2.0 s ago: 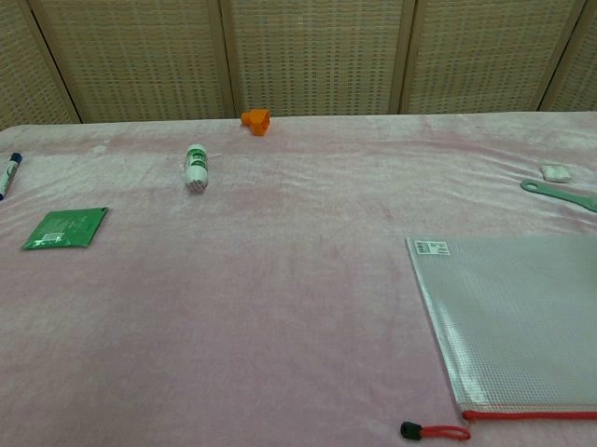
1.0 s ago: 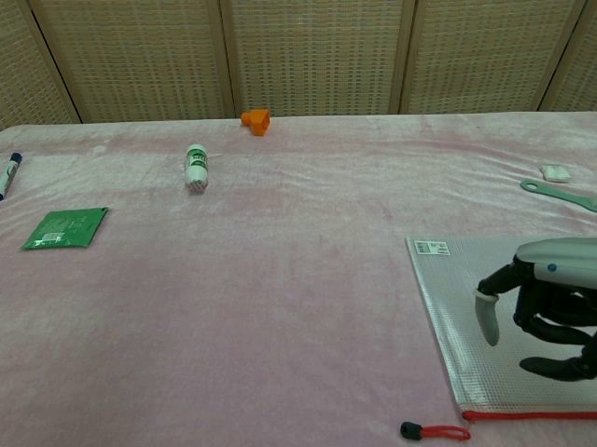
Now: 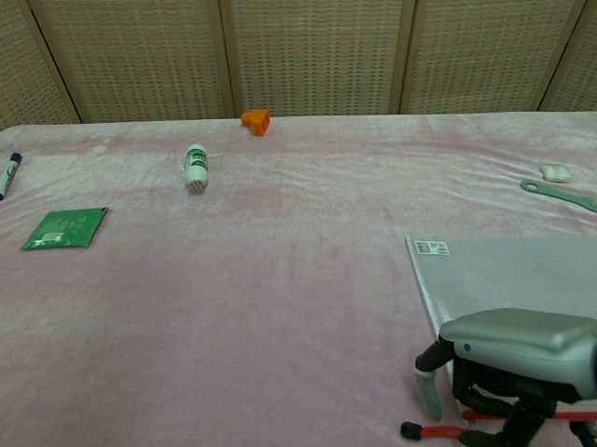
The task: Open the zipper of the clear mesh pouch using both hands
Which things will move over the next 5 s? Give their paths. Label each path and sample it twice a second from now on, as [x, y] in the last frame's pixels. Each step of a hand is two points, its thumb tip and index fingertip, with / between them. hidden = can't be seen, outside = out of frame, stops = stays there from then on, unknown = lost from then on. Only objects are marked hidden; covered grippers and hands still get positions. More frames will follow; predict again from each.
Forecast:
clear mesh pouch with red zipper: [571, 318] [571, 318] [571, 318] [571, 318] [552, 308] [496, 289] [423, 285] [417, 280] [417, 277] [418, 274] [419, 272]
left robot hand: outside outside outside outside outside outside outside [0, 156]/[24, 84] [192, 195]/[225, 128] [258, 188]/[284, 134] [311, 200]/[334, 147]
right robot hand: [460, 437]/[438, 418] [454, 443]/[438, 426] [447, 444]/[444, 434] [433, 433]/[433, 424] [398, 343]/[399, 334] [354, 192]/[357, 184] [281, 123]/[284, 115] [282, 101]/[285, 92] [296, 82]/[298, 75] [303, 75]/[306, 66] [298, 65]/[301, 58]

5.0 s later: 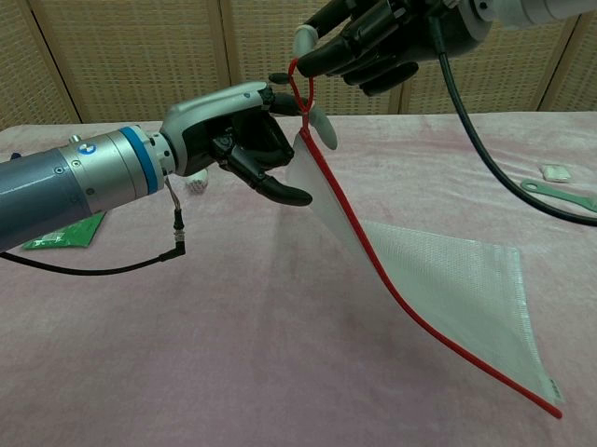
clear mesh pouch with red zipper: [419, 272] [415, 261] [394, 223] [368, 175] [344, 142] [336, 127] [324, 114] [317, 101] [305, 88] [301, 82] [295, 75]
left robot hand: [311, 200]/[334, 147] [317, 162]/[315, 145] [313, 129]/[308, 114] [312, 97]/[307, 81] [312, 87]/[307, 70] [311, 67]/[306, 51] [319, 40]/[310, 23] [309, 18]/[299, 2] [275, 0]/[267, 0] [264, 0]/[256, 0] [251, 0]/[243, 0]
right robot hand: [298, 65]/[301, 58] [312, 61]/[313, 52] [336, 74]/[339, 64] [340, 131]/[340, 122] [346, 129]/[348, 120] [353, 133]/[356, 124] [365, 138]/[369, 129] [376, 146]/[381, 138] [403, 158]/[405, 150] [419, 175]/[421, 167] [447, 203]/[449, 195]

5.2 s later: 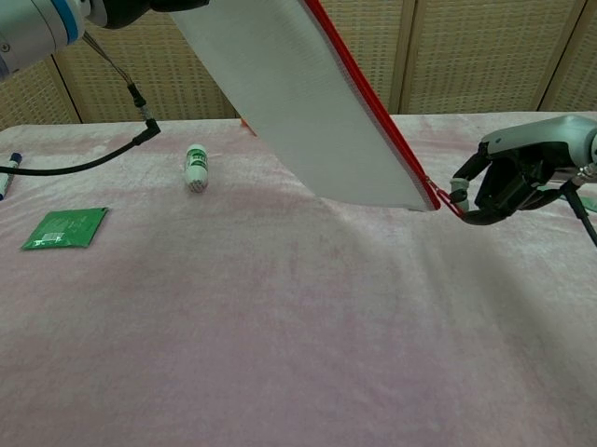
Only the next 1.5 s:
clear mesh pouch with red zipper: [292, 73] [292, 72] [278, 152] [258, 264]
left robot hand: [245, 0]/[237, 0] [239, 0]/[230, 0] [204, 4]/[206, 0] [155, 10]/[173, 0]
right robot hand: [462, 217]/[463, 210] [488, 229]/[488, 222] [519, 221]/[496, 181] [552, 207]/[493, 118]

